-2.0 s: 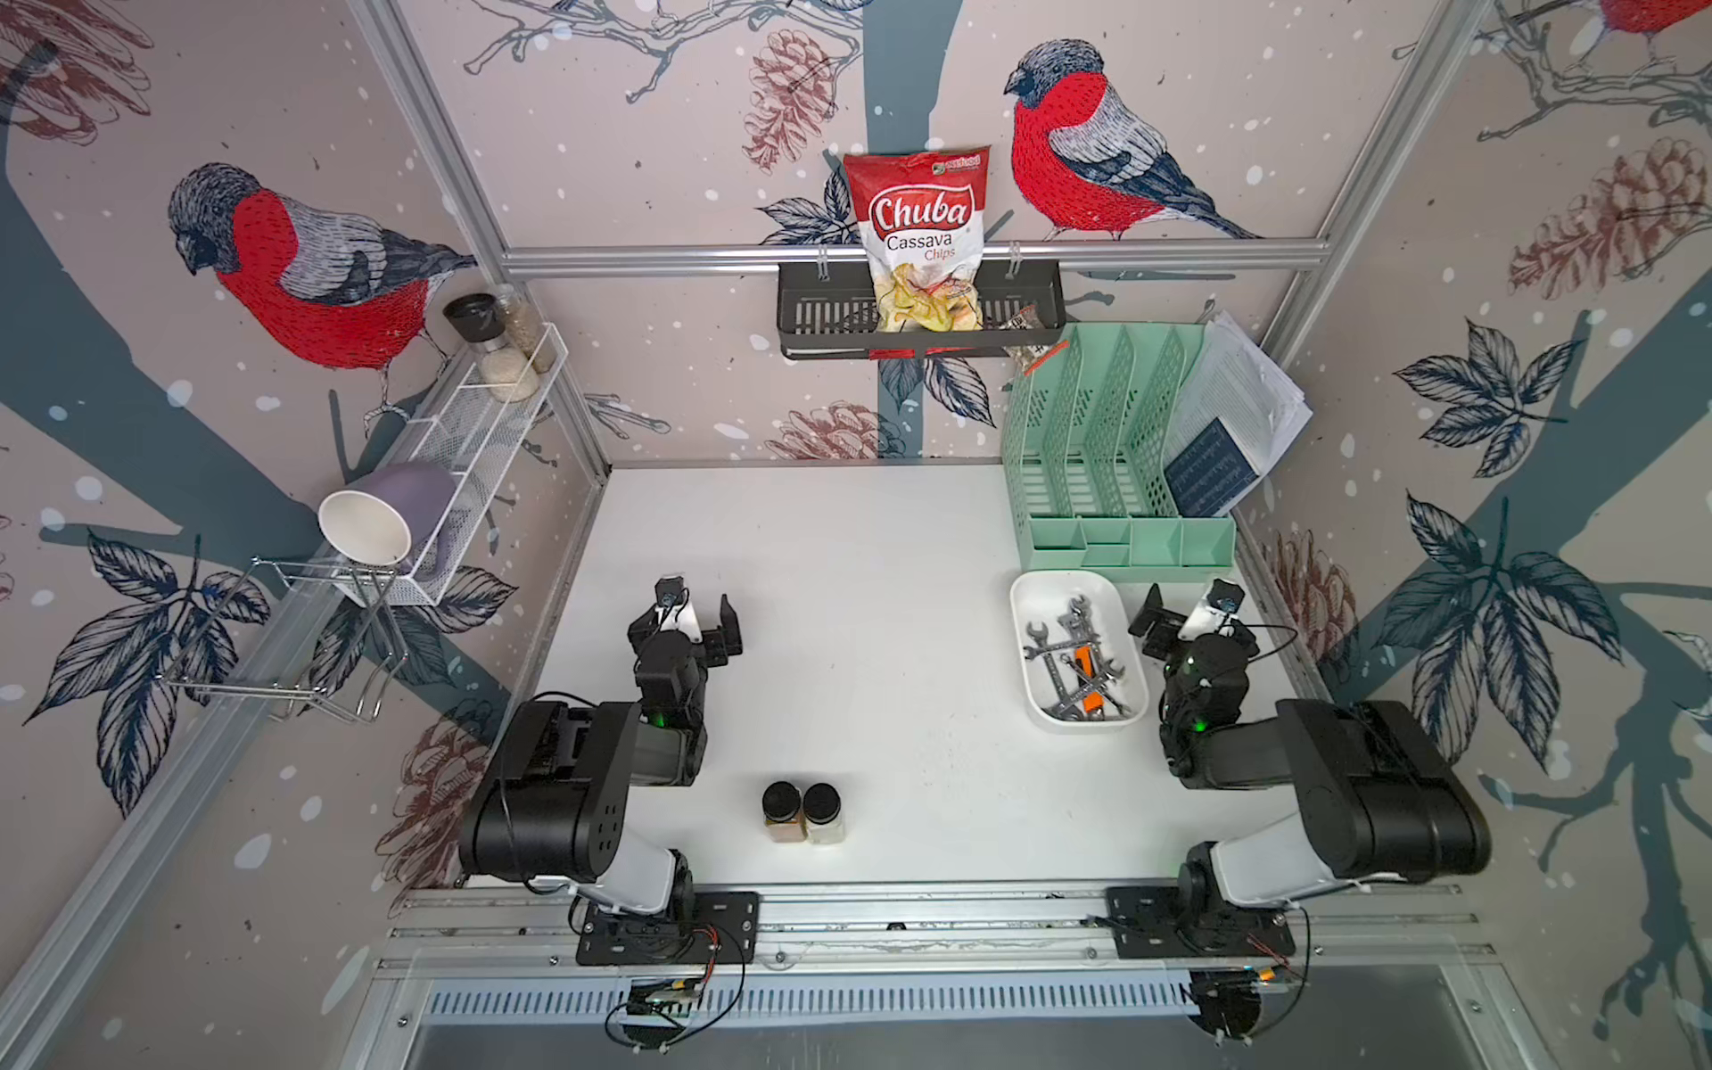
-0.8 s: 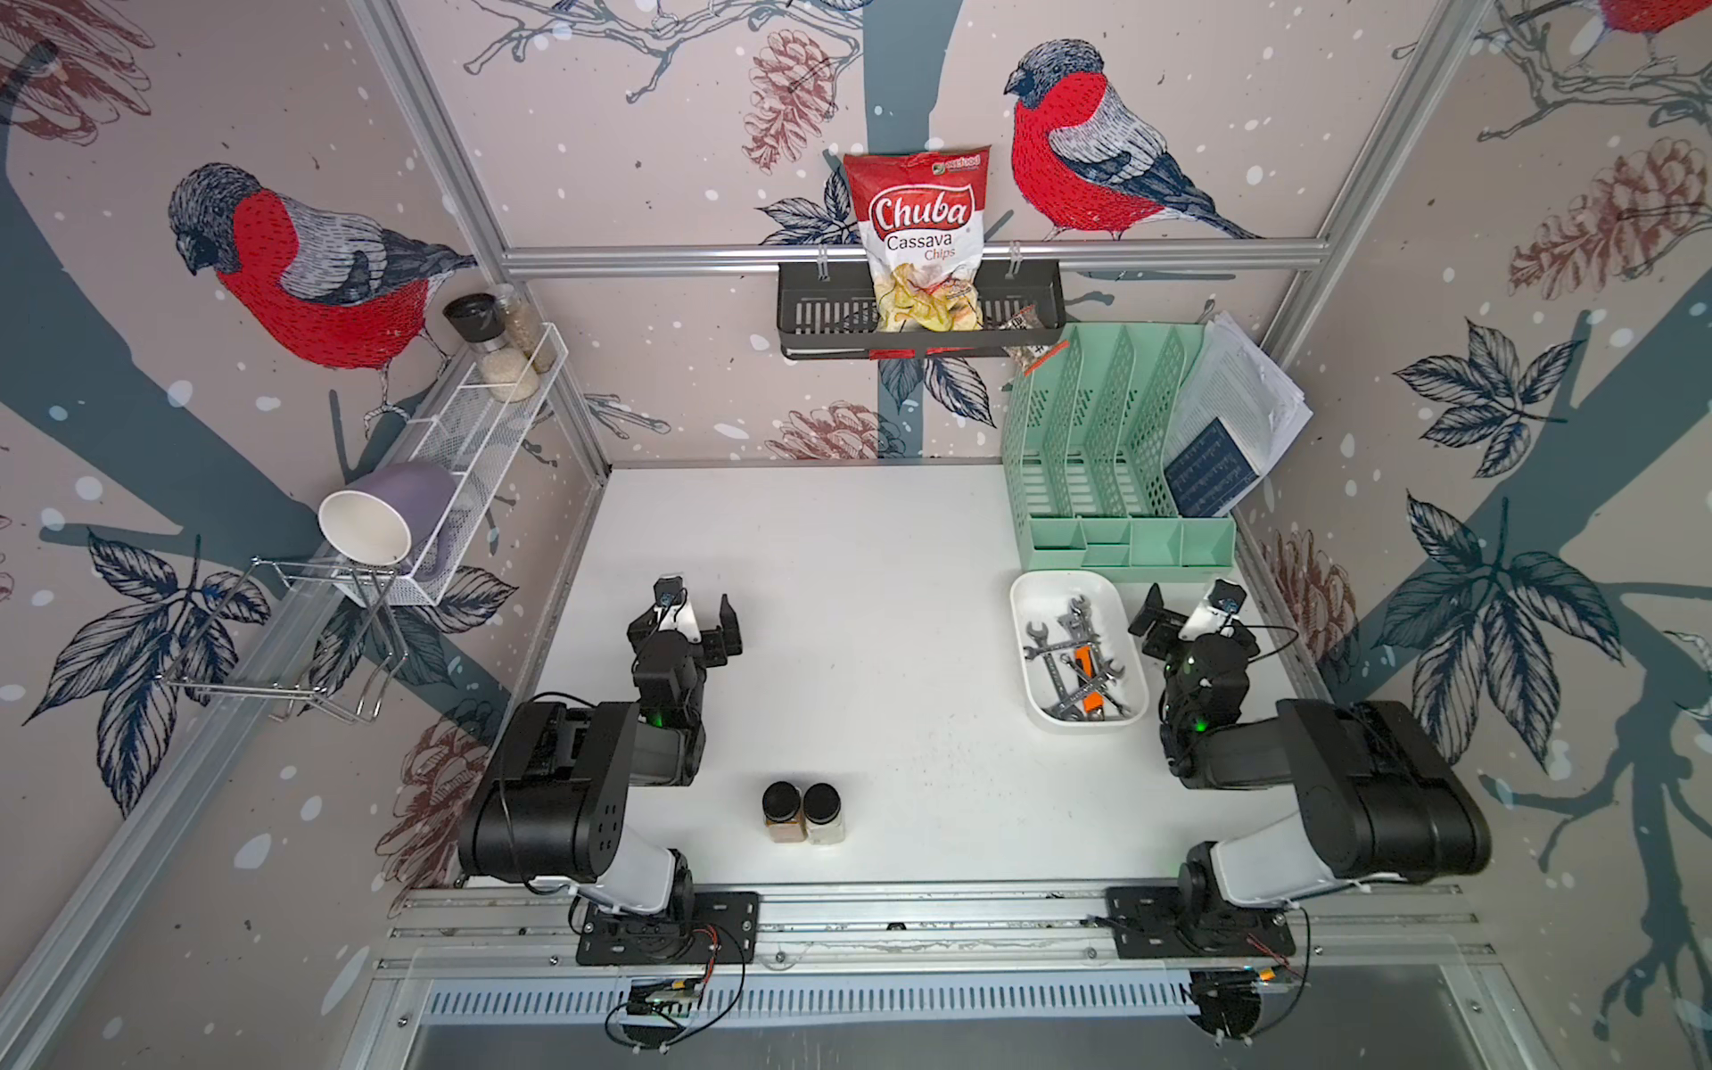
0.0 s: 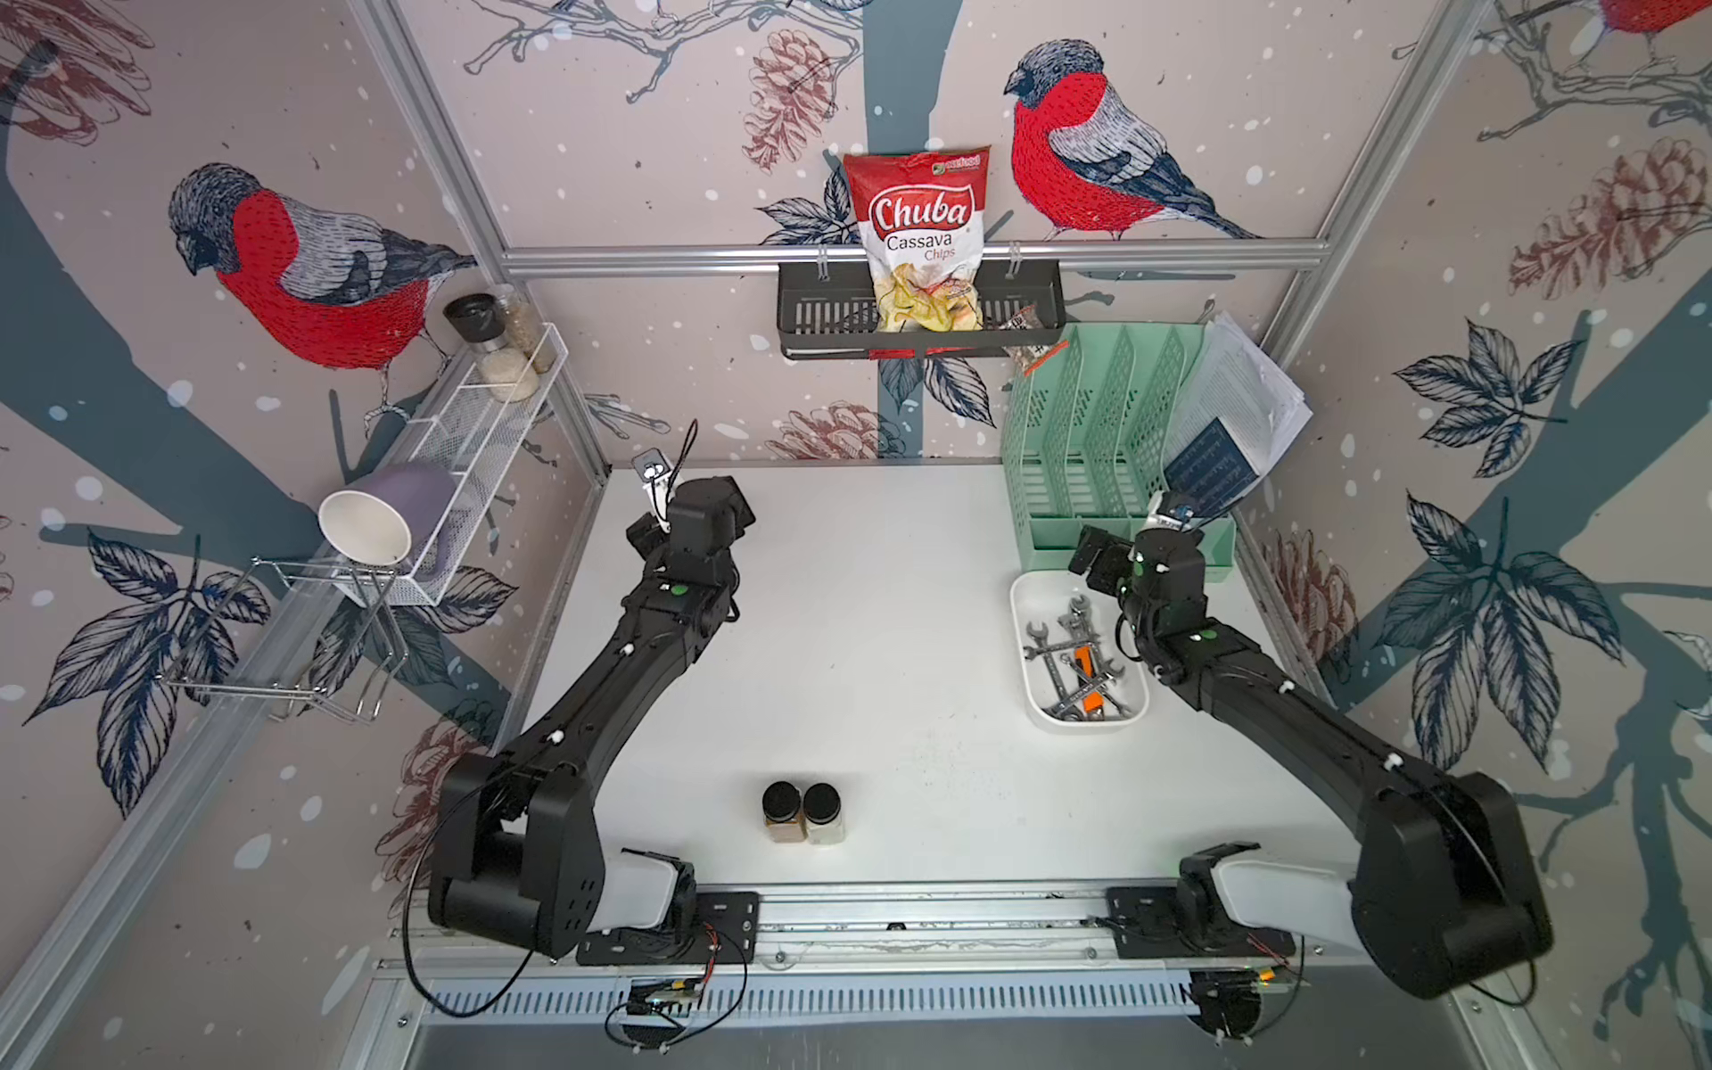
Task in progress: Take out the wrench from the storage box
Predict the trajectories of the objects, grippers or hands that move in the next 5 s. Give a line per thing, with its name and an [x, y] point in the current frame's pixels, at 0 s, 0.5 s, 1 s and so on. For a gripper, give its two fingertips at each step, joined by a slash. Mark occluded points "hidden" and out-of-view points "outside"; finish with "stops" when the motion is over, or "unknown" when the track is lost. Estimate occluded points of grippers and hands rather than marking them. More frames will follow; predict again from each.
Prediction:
white storage box: [1078, 650] [1070, 650] [1041, 649] [1011, 647] [954, 626] [901, 607] stops
long silver wrench: [1083, 690] [1075, 690] [1042, 690] [1009, 690] [954, 667] [904, 647] stops
small silver wrench: [1057, 645] [1050, 644] [1024, 643] [998, 642] [940, 625] [888, 610] stops
robot's left gripper: [652, 515]/[716, 482] [700, 533]/[760, 503] [692, 526]/[752, 493] [687, 525]/[749, 492] [705, 541]/[768, 514] [691, 557]/[756, 532] [707, 555]/[771, 534] [731, 559]/[791, 541] [737, 565]/[798, 549] [758, 562]/[818, 551] [758, 565]/[818, 557]
robot's right gripper: [1085, 531]/[1149, 553] [1100, 612]/[1153, 638] [1095, 639]/[1115, 647] [1058, 652]/[1064, 653] [989, 616]/[995, 616] [943, 601]/[951, 601] [940, 599]/[950, 599] [944, 605]/[955, 606] [939, 611]/[953, 611] [933, 591]/[961, 582] [892, 612]/[910, 601]

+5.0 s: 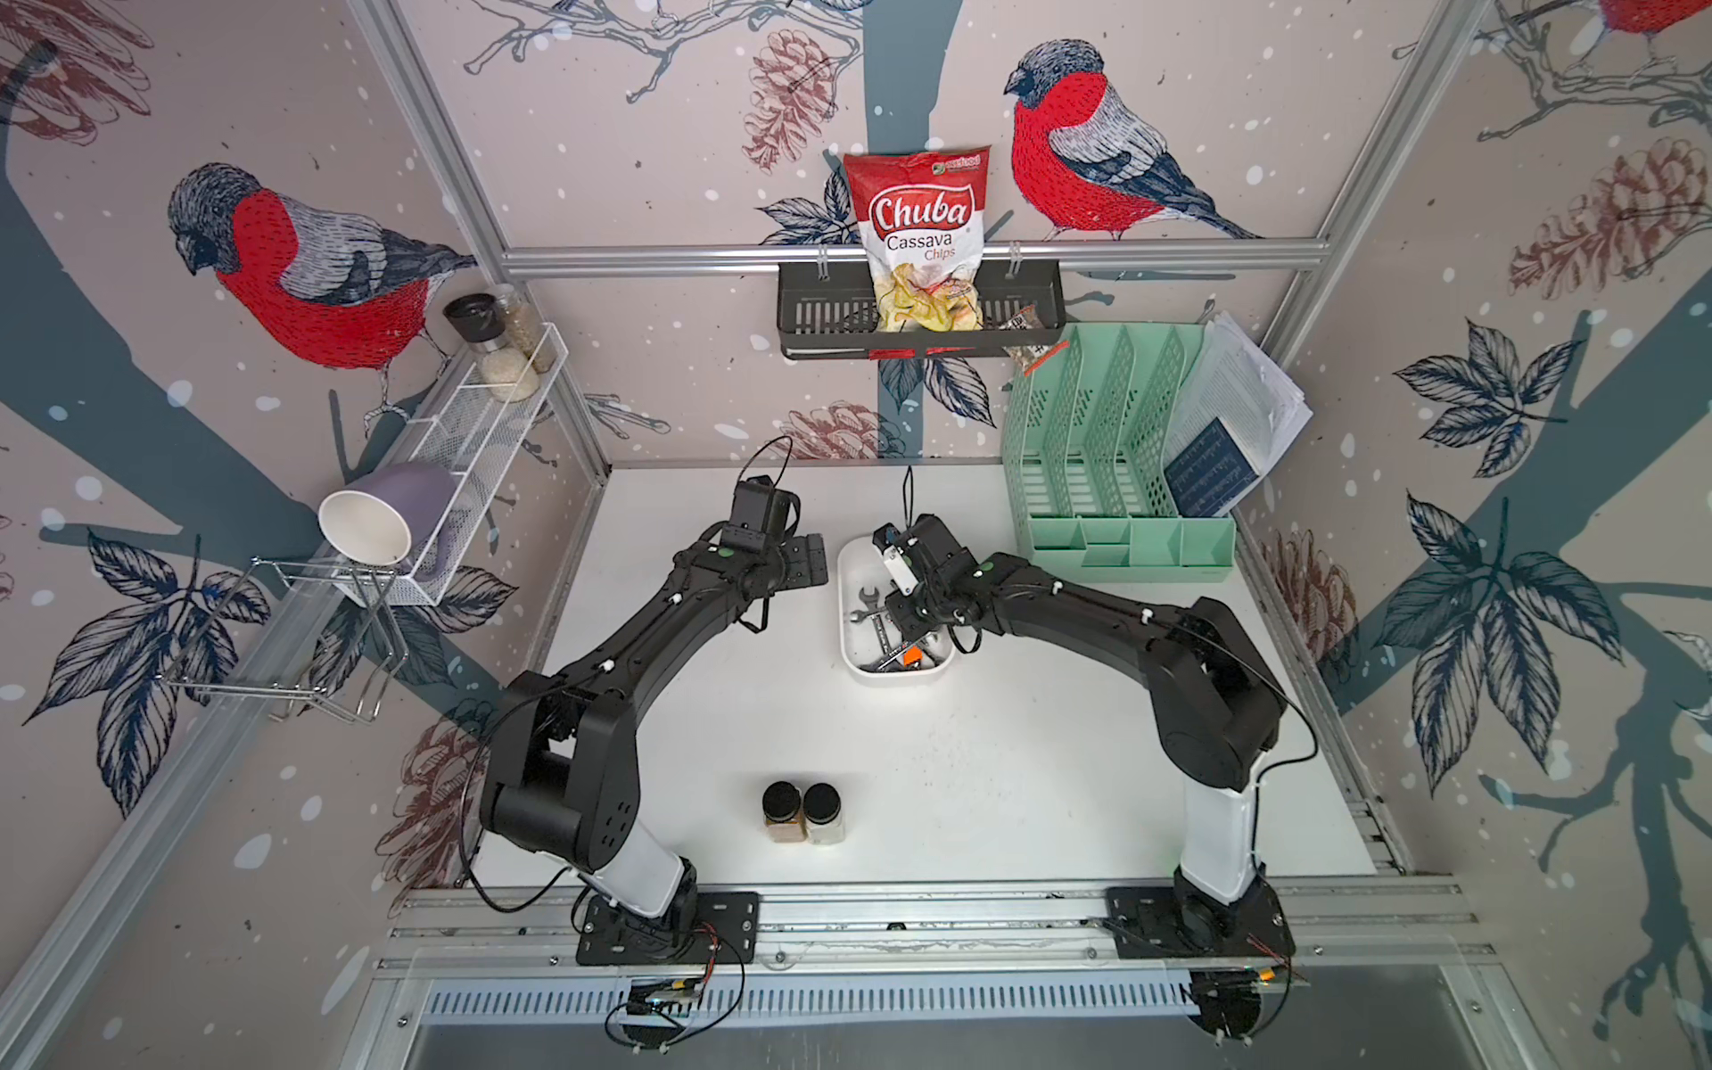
robot's right gripper: [892, 612]/[910, 599] [892, 604]/[906, 591] [892, 616]/[905, 602] [888, 616]/[905, 602] [891, 600]/[917, 597] [884, 631]/[910, 636] [900, 648]/[927, 656] [904, 640]/[924, 647] [907, 633]/[914, 636] [897, 626]/[903, 628] [889, 601]/[894, 601]

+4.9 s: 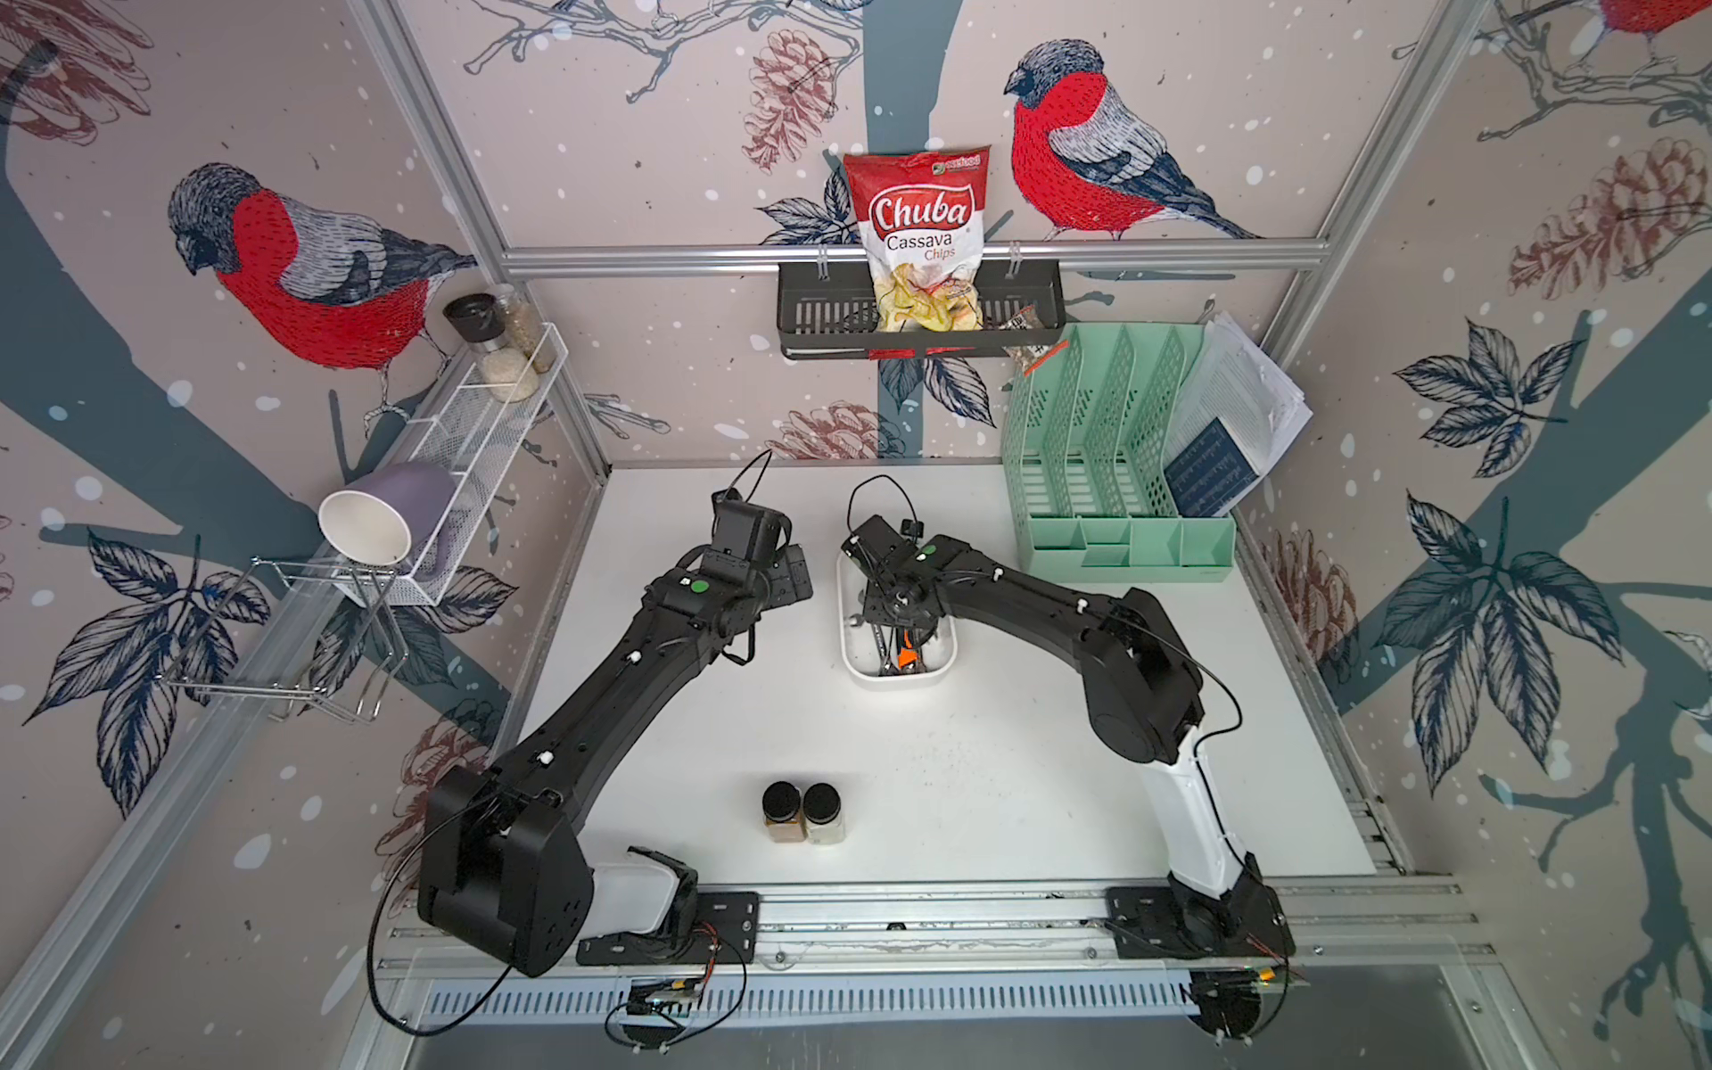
long silver wrench: [896, 629] [915, 605] [979, 648] [1024, 679] [1029, 680] [1033, 677] [1033, 677] [1036, 677] [1043, 677] stops
robot's right gripper: [890, 609]/[896, 610] [901, 570]/[907, 569] [984, 618]/[990, 618] [1014, 657]/[1020, 657] [1020, 659]/[1026, 659] [1022, 656]/[1028, 656] [1017, 663]/[1031, 661] [1024, 670]/[1036, 668] [1038, 667]/[1048, 667] stops

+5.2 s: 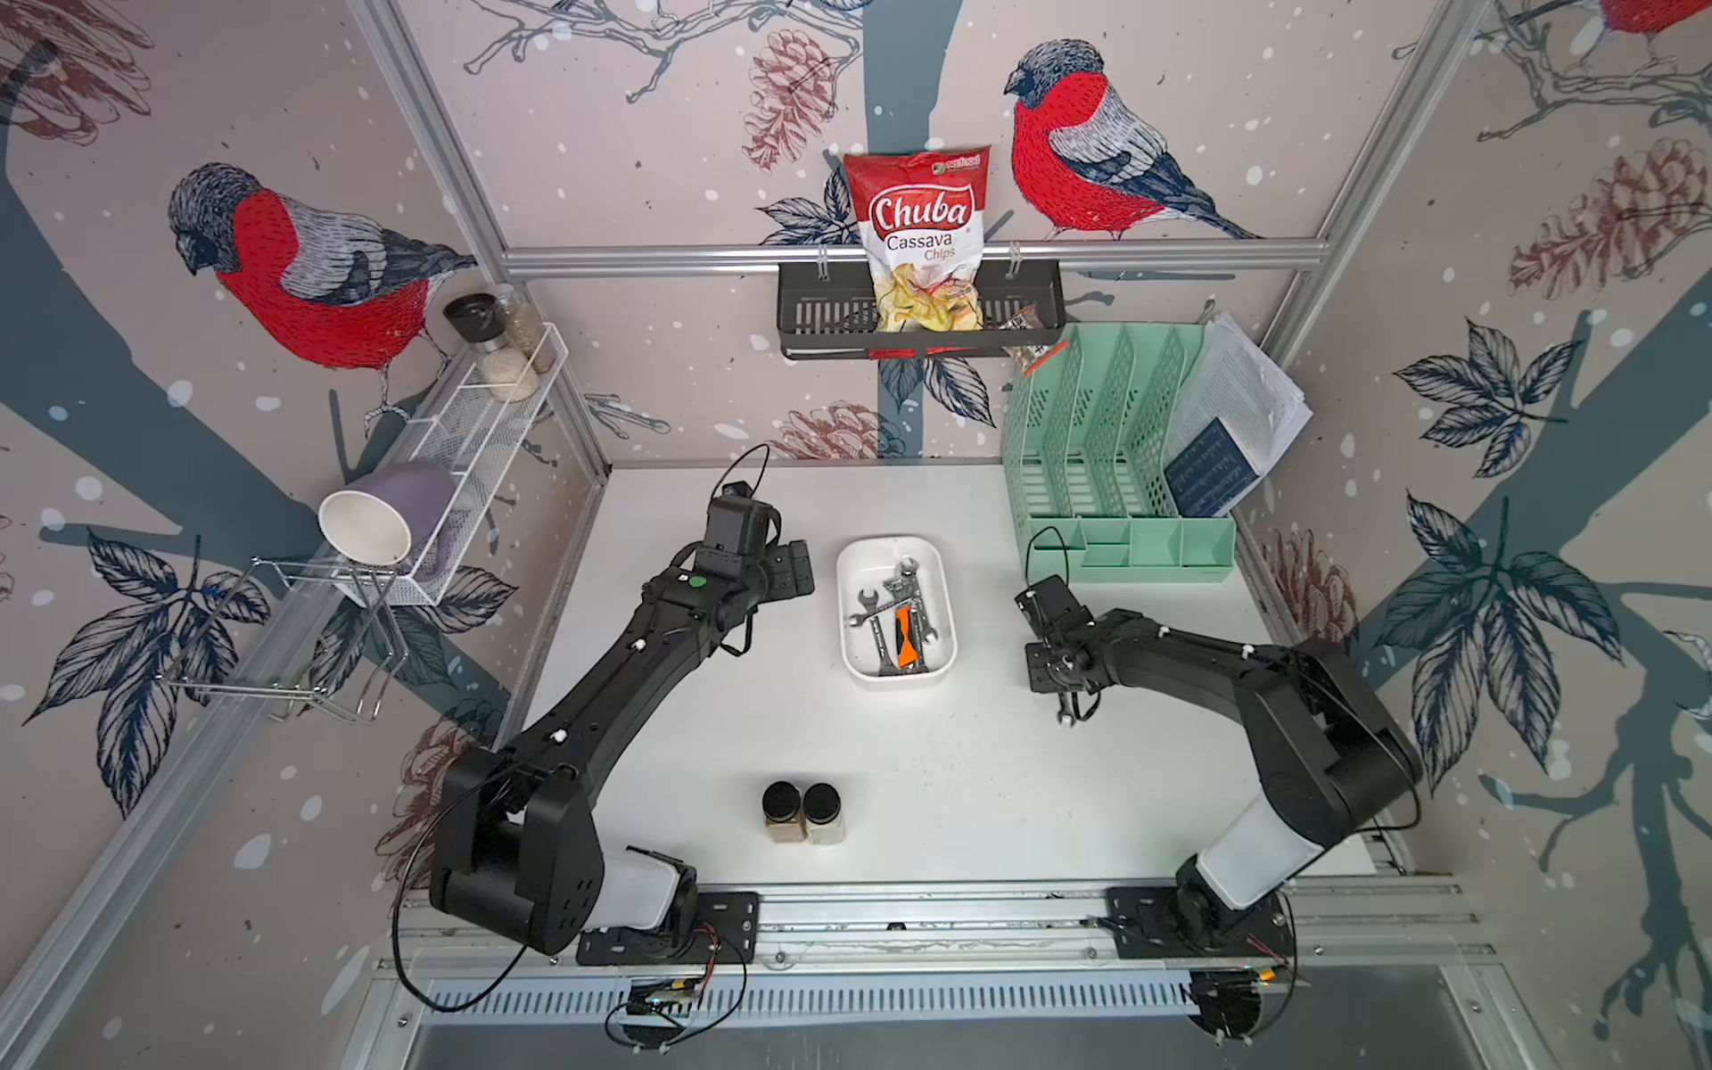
robot's right gripper: [1052, 671]/[1064, 670] [1069, 668]/[1080, 667] [1051, 672]/[1061, 672] [1063, 681]/[1071, 683] [1063, 662]/[1075, 664] [933, 602]/[952, 592] [890, 606]/[894, 584] [884, 609]/[884, 594] stops

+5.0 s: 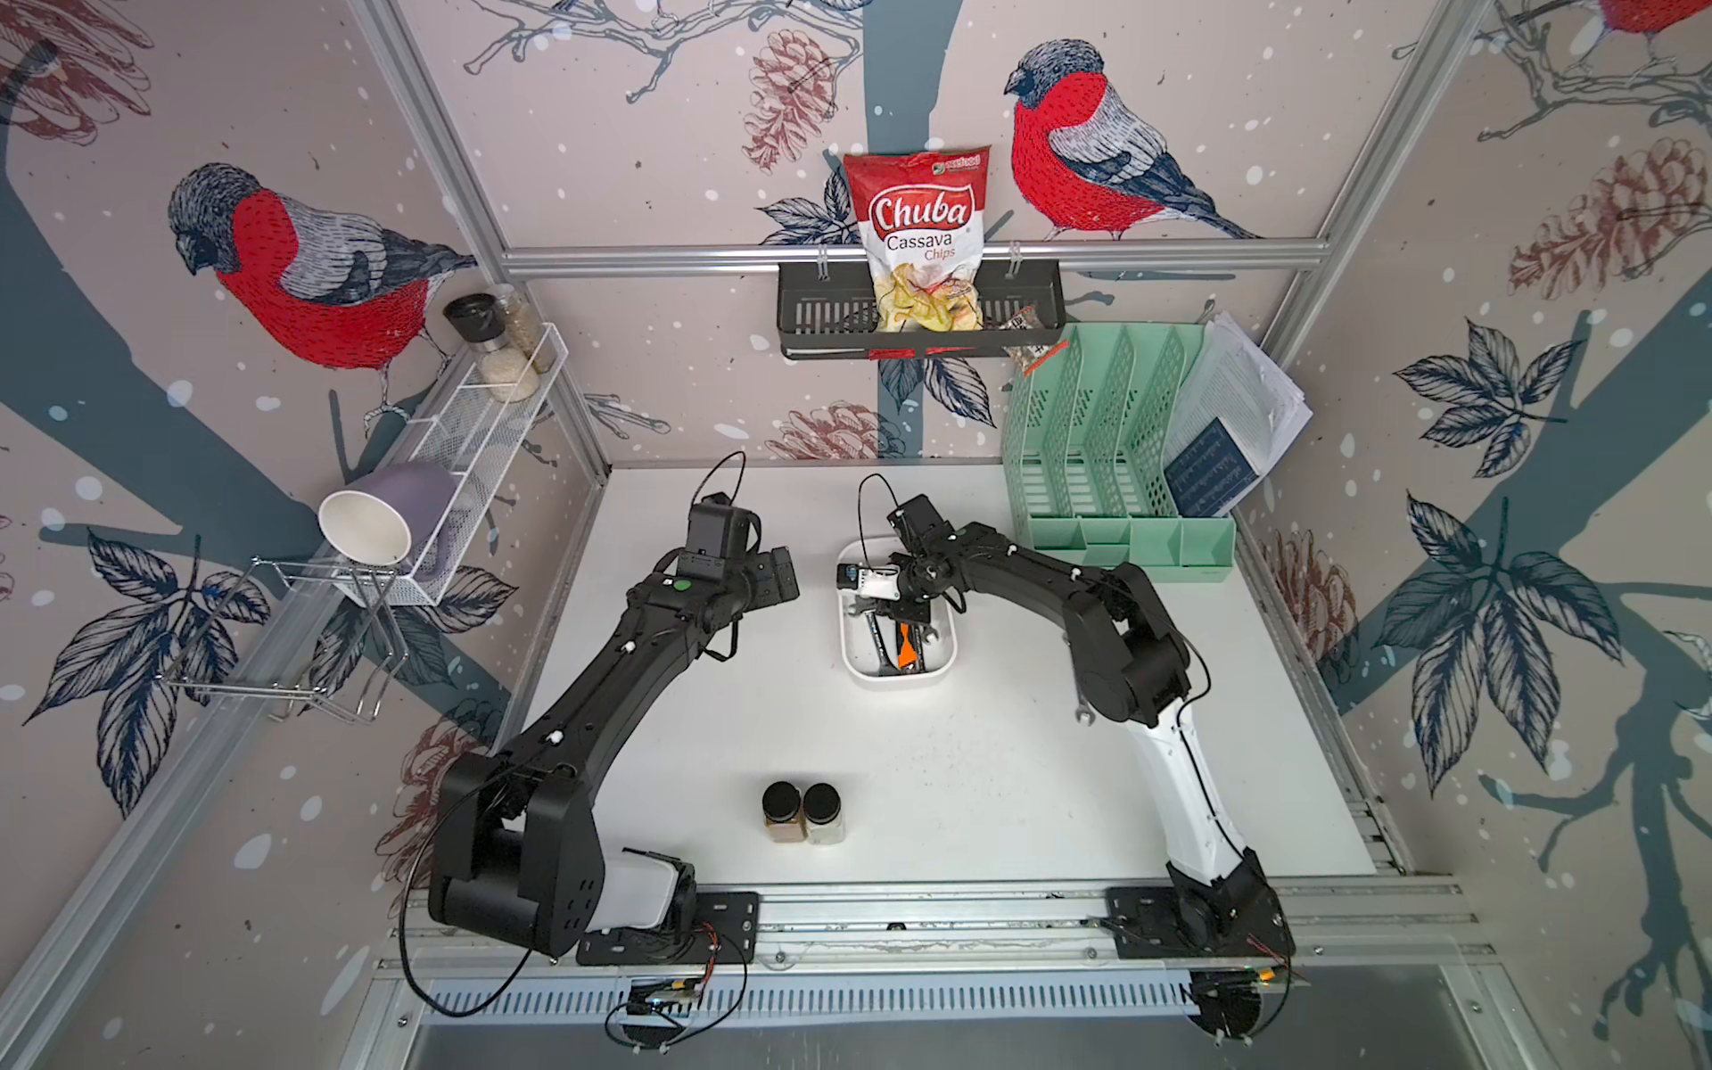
small silver wrench: [883, 605] [883, 602] [885, 594] [896, 583] hidden hidden hidden hidden hidden [1038, 682] [1039, 682]
robot's right gripper: [879, 616]/[879, 604] [878, 610]/[878, 601] [872, 595]/[873, 587] [877, 568]/[880, 560] [916, 553]/[924, 547] [990, 630]/[999, 626] [1021, 672]/[1031, 670] stops

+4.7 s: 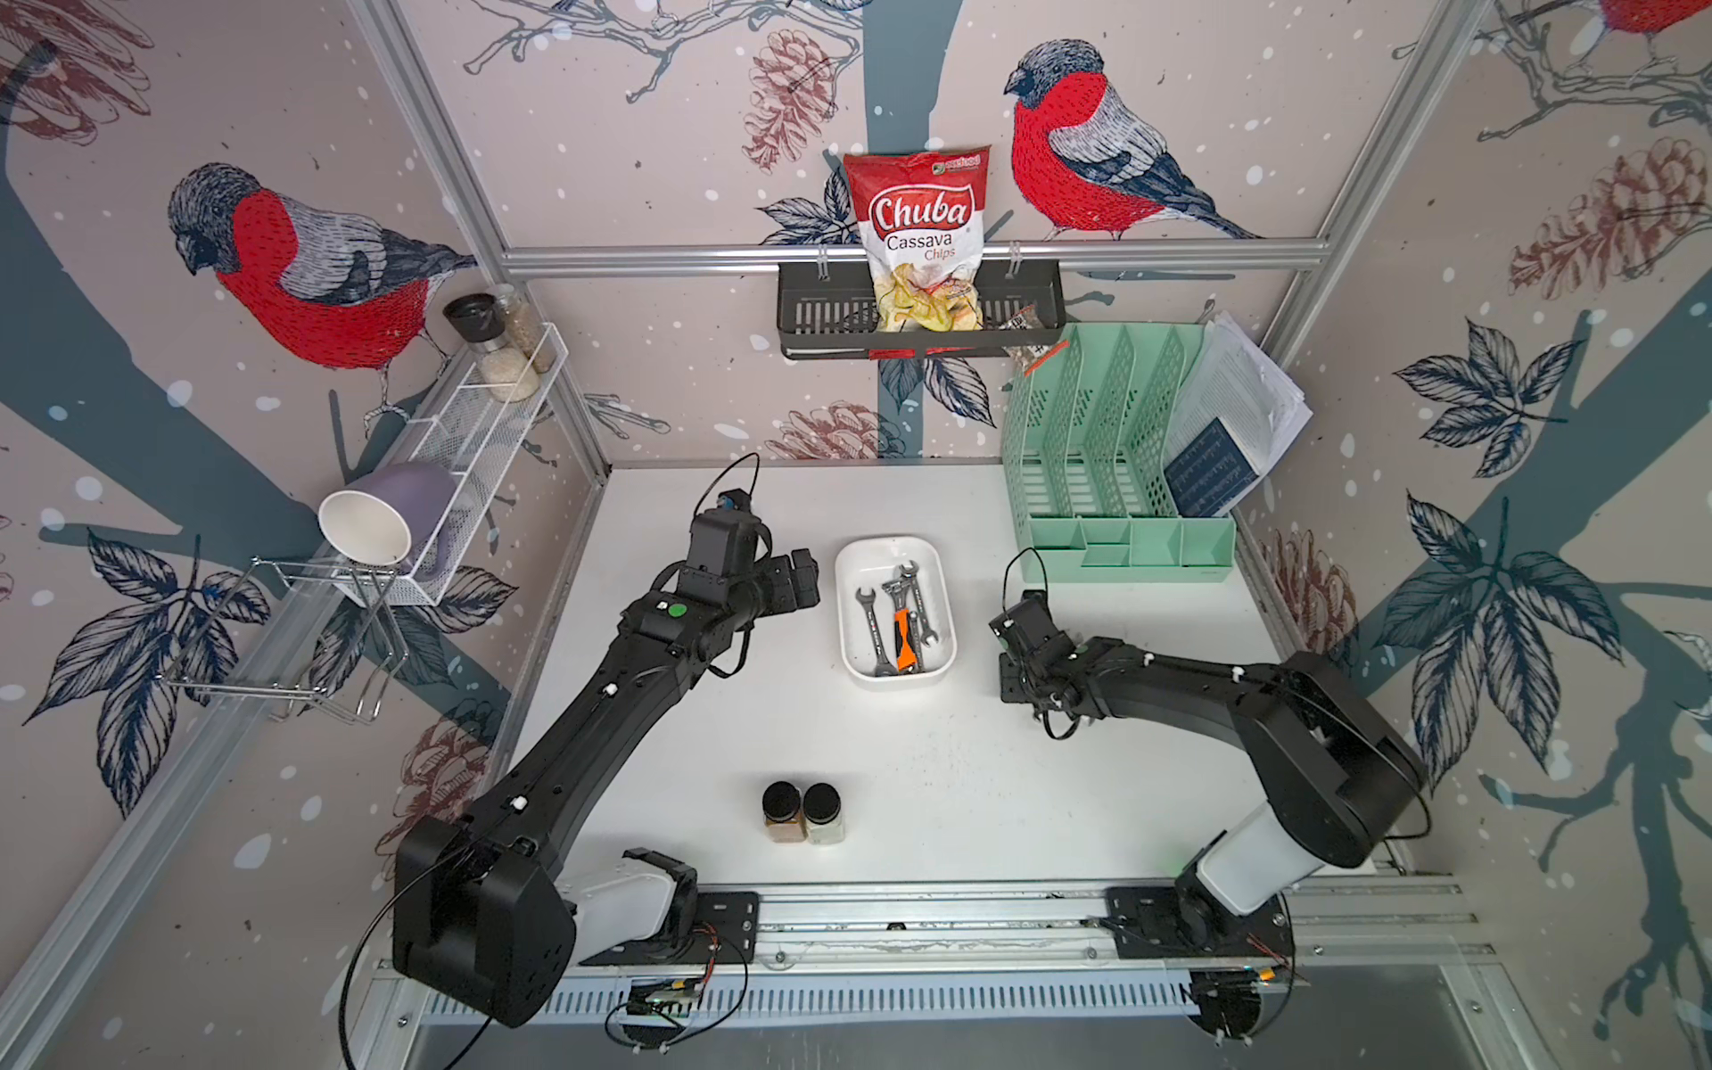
robot's right gripper: [1013, 674]/[1038, 674] [1023, 671]/[1035, 672] [1042, 678]/[1053, 679] [1041, 669]/[1054, 670] [1024, 627]/[1050, 627] [925, 586]/[945, 586] [911, 588]/[924, 587] stops

